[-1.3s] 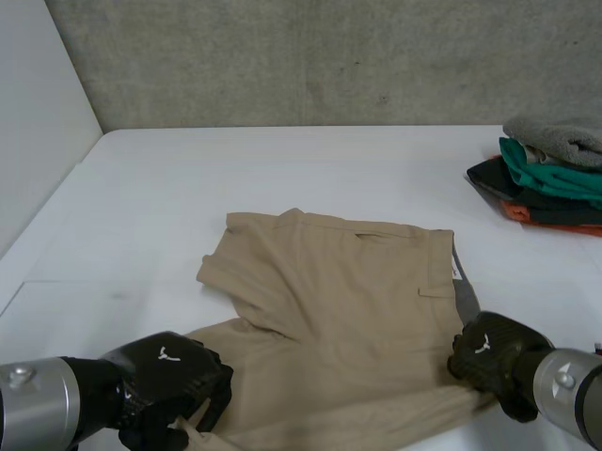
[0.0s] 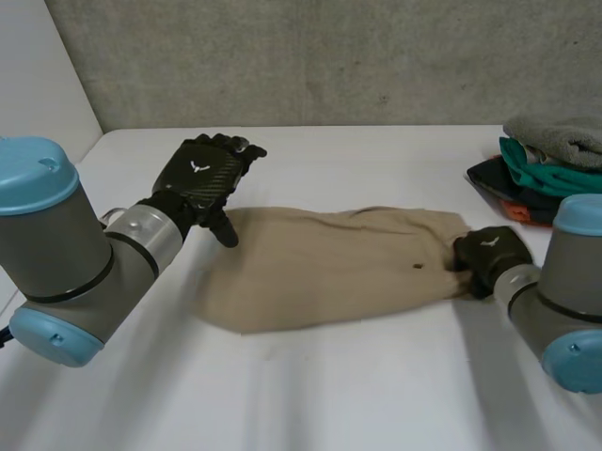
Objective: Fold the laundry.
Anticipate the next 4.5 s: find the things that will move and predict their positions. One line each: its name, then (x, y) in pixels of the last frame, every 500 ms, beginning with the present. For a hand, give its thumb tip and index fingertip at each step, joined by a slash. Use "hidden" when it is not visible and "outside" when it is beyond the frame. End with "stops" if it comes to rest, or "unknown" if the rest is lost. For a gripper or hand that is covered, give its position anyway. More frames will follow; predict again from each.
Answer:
khaki shorts: (329, 266) (330, 262) (326, 275) (324, 283) (324, 283) (322, 274) (325, 213) (423, 129) (559, 122) (560, 139)
left black-gloved robot hand: (230, 241)/(263, 152) (219, 240)/(249, 145) (262, 271)/(290, 192) (284, 267)/(315, 187) (288, 267)/(352, 163) (300, 303)/(394, 181) (292, 260)/(368, 132) (291, 233)/(361, 97) (302, 239)/(370, 103) (307, 248)/(374, 116)
right black-gloved robot hand: (467, 283)/(454, 263) (283, 289)/(262, 272) (334, 282)/(311, 232) (372, 270)/(340, 195) (366, 285)/(328, 209) (337, 301)/(312, 239) (342, 211)/(328, 156) (417, 120)/(415, 74) (504, 107)/(513, 70) outside

